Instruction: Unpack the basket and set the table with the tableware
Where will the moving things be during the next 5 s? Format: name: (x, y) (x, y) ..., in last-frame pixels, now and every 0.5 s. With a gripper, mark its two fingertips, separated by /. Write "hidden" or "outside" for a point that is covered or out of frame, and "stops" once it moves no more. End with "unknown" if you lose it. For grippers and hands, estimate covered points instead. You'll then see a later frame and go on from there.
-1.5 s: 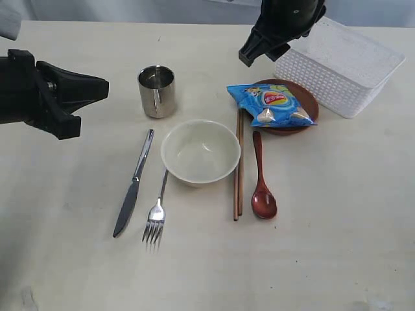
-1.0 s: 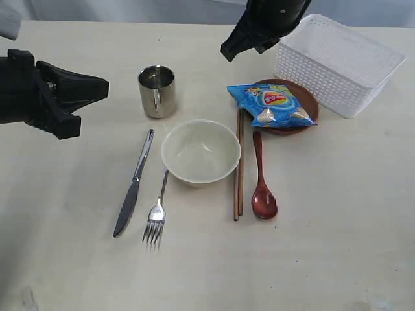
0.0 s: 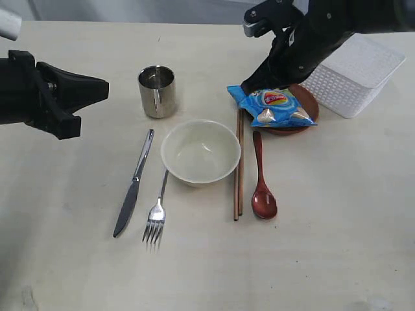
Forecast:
red-brown wooden spoon: (263, 178) (263, 178) (263, 178) (263, 178) (263, 178) (263, 178) (269, 178) (286, 180) (301, 187) (305, 194) (299, 190)
robot's right gripper: (271, 85)/(271, 85) (269, 103)/(269, 103) (275, 87)/(275, 87) (283, 134)/(283, 134) (247, 159)/(274, 152) (245, 152)/(270, 147) (245, 159)/(268, 155) (256, 161)/(262, 159) (289, 166)/(296, 165) (294, 171)/(301, 171) (292, 170)/(299, 170)

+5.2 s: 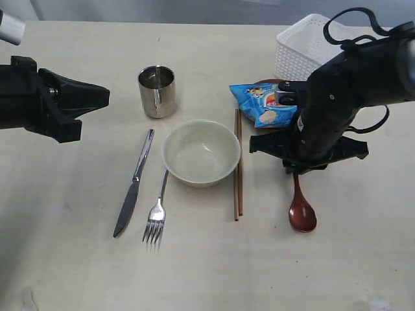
robot's right gripper: (289, 169)/(300, 169) (275, 139)/(307, 141) (236, 142)/(268, 139) (236, 134)/(268, 131) (257, 162)/(290, 156) (240, 186)/(263, 182) (248, 205)/(276, 203) (247, 208)/(274, 205) (230, 203)/(256, 200) (229, 206)/(254, 202) (230, 205)/(254, 203)

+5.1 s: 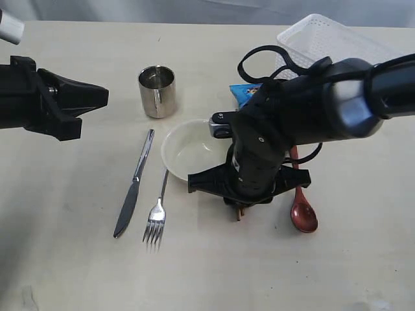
blue chip bag: (274, 106) (276, 106) (281, 109) (284, 111) stops
wooden chopstick: (238, 165) (242, 167) (250, 177) (253, 181) (254, 181) (253, 181) (248, 180) (247, 180) (244, 181) stops
wooden chopstick: (242, 161) (246, 163) (254, 172) (257, 177) (257, 177) (257, 177) (252, 175) (251, 175) (250, 175) (257, 172) (257, 171)
white bowl: (201, 153) (201, 153) (201, 153) (201, 153) (201, 153) (201, 153) (196, 150) (194, 148) stops
robot's right gripper: (235, 204)/(250, 203) (241, 205)/(250, 205) (255, 222)/(265, 222) (251, 217)/(277, 216) (236, 197)/(261, 195) (240, 192)/(265, 190) (231, 186)/(256, 184) (228, 186)/(253, 184) (229, 190)/(253, 188) (249, 196)/(275, 193) (226, 192)/(251, 187)

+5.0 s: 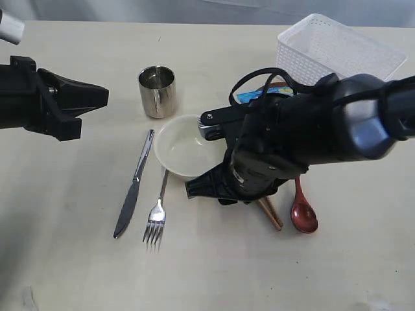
wooden chopstick: (243, 182) (243, 182) (242, 183) (241, 185) (241, 180) (213, 150) (192, 134) (189, 131) (189, 128) (185, 132) (184, 132)
robot's right gripper: (226, 192)/(251, 187) (231, 188)/(254, 179) (231, 193)/(254, 184) (242, 193)/(245, 192) (253, 195)/(257, 194) (192, 153)/(195, 153) (194, 144)/(197, 146) (192, 131)/(195, 133) (183, 135)/(186, 136) (183, 142)/(186, 143) (178, 141)/(188, 143)

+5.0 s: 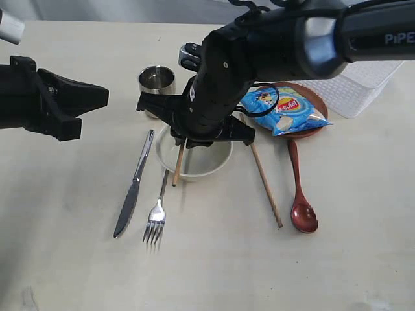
wooden chopstick: (261, 170) (261, 170) (261, 170) (261, 170) (261, 170) (261, 170) (259, 162) (246, 97) (230, 112) (214, 127) (212, 137)
robot's right gripper: (178, 141)/(188, 143) (168, 118)/(196, 126) (277, 151)/(311, 148) (253, 199)/(279, 192) (261, 191)/(287, 187) (264, 192)/(274, 190) (265, 185)/(268, 185) (246, 128)/(249, 129) (205, 136)/(208, 137) (205, 150)/(207, 151) (209, 160)/(212, 161)

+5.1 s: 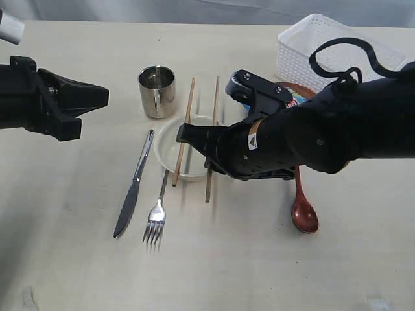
wooden chopstick: (184, 132) (184, 132) (184, 132) (184, 132) (184, 132) (192, 131) stops
wooden chopstick: (213, 139) (213, 143) (209, 142) (200, 141) (190, 141) (196, 141) (196, 140) (196, 140) (196, 140) (196, 139) (196, 134)
robot's right gripper: (209, 161)/(215, 163) (186, 138)/(220, 144) (174, 137)/(214, 140) (171, 140)/(211, 142) (178, 138)/(199, 141) (184, 134)/(204, 139) (179, 103)/(201, 108) (214, 182)/(215, 181) (201, 236)/(201, 236) (195, 207)/(195, 207) (191, 197)/(192, 197)

